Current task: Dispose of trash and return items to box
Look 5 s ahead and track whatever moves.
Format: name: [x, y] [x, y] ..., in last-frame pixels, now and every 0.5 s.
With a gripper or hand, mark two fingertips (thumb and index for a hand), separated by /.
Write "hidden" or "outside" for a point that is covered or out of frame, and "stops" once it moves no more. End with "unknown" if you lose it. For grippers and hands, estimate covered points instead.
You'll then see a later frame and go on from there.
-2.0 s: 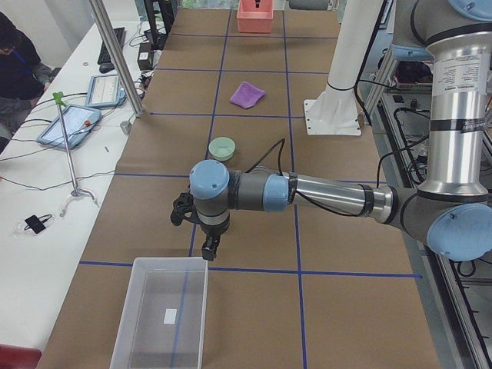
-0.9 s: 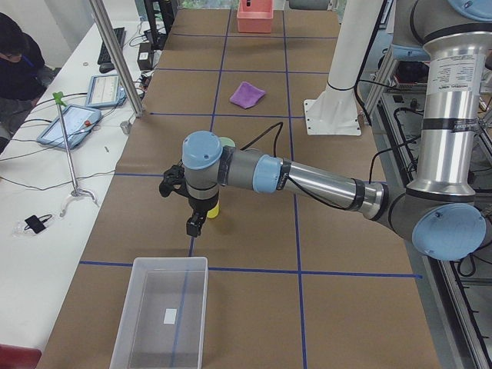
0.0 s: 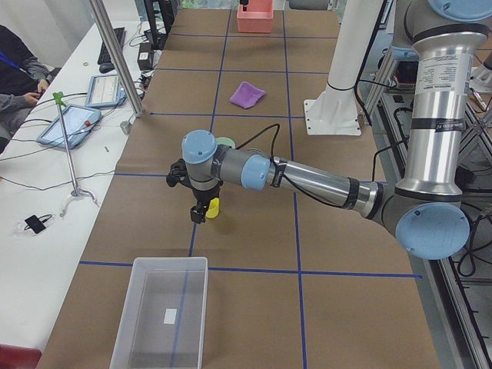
yellow cup: [211, 208] [211, 208] [211, 208] [211, 208] [211, 208] [201, 210] [190, 213] [177, 250] [165, 285] [168, 287] [171, 288]
robot's left gripper: [203, 221]/[216, 199] [204, 228]/[213, 206] [202, 228]/[208, 207] [200, 222]/[205, 202] [205, 217]/[208, 208] [204, 208]/[204, 208] [183, 221]/[183, 221] [161, 264]/[161, 264] [156, 295]/[157, 294] [164, 291]/[165, 290] [163, 294]/[168, 284]
robot's right gripper: [243, 13]/[240, 7] [241, 20]/[239, 13] [239, 25]/[238, 18] stops

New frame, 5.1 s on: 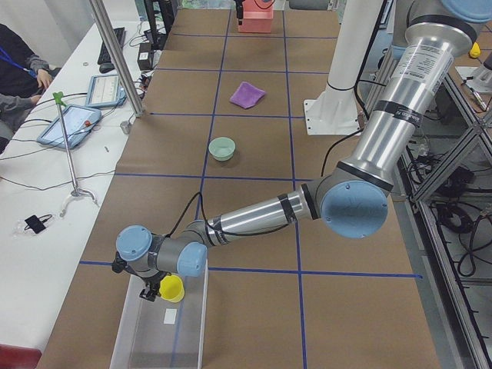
human hand on the right: [40, 84]/[46, 89] [11, 37]/[8, 34] [6, 29]/[2, 25] [4, 28]/[1, 23] outside outside outside outside outside outside outside
robot's left gripper: [160, 294]/[168, 279] [142, 266]/[156, 240] [161, 209]/[171, 185] [195, 180]/[203, 161] [217, 172]/[222, 155] [218, 168]/[222, 153] [219, 159]/[220, 158] [201, 160]/[201, 160] [173, 212]/[173, 211] [163, 295]/[163, 295] [159, 347]/[159, 346]

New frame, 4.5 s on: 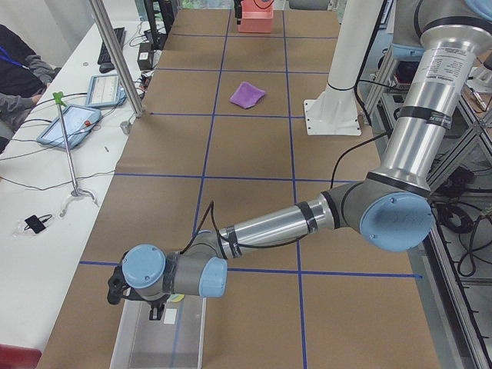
robot's left gripper: [163, 301]/[163, 300] [158, 349]/[158, 349] [162, 352]/[162, 352] [163, 345]/[166, 334] [146, 323]/[153, 291] [143, 272]/[149, 242] [198, 240]/[200, 214] [211, 237]/[212, 211] [214, 239]/[215, 213] stops
robot's right gripper: [238, 27]/[236, 20] [237, 26]/[236, 20] [237, 26]/[235, 19] [237, 26]/[235, 19] [236, 27]/[235, 20] [236, 43]/[237, 36] [244, 63]/[245, 54] [246, 82]/[247, 72] [245, 87]/[246, 79] [243, 89]/[245, 83] [240, 83]/[240, 83]

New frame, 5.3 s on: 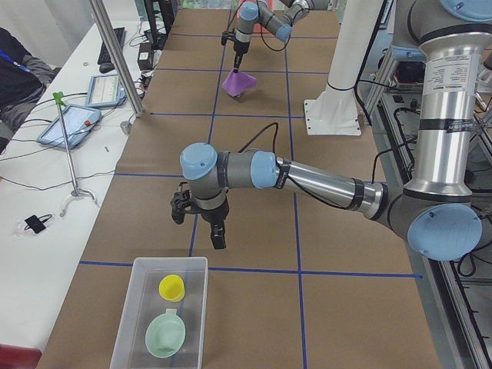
purple cloth: [238, 83] [232, 49] [235, 22] [245, 4] [259, 9] [260, 13] stops
human hand on the right: outside outside outside outside [49, 78]/[55, 79] [66, 70]/[78, 68] [70, 68]/[83, 65] [68, 68]/[77, 67] stops
robot's left gripper: [221, 247]/[222, 221] [229, 258]/[231, 232] [234, 256]/[236, 229] [232, 254]/[235, 227] [231, 253]/[234, 227] [231, 253]/[234, 227] [232, 254]/[235, 227] [235, 257]/[237, 230] stops
robot's right gripper: [235, 75]/[235, 75] [227, 46]/[227, 46] [229, 4]/[229, 3] outside outside [253, 2]/outside [240, 3]/outside [238, 10]/[239, 4] [243, 10]/[244, 3] [249, 12]/[248, 5] [250, 14]/[250, 7]

